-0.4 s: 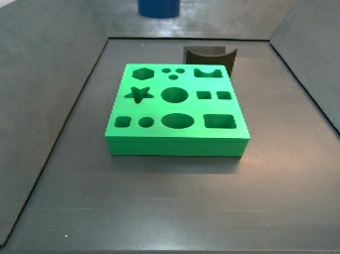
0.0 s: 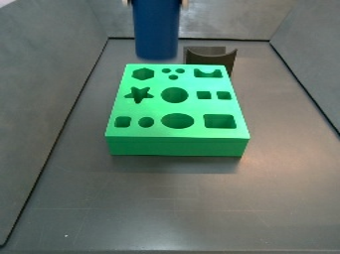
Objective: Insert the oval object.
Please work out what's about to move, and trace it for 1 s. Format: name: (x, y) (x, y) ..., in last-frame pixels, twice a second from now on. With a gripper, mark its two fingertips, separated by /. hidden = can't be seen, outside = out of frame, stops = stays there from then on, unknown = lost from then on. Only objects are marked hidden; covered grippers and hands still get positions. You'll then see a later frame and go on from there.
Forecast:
blue oval peg: (156, 25) (174, 63) (173, 91)
robot gripper: (132, 12)/(181, 13) (150, 62)/(198, 64) (151, 89)/(193, 92)

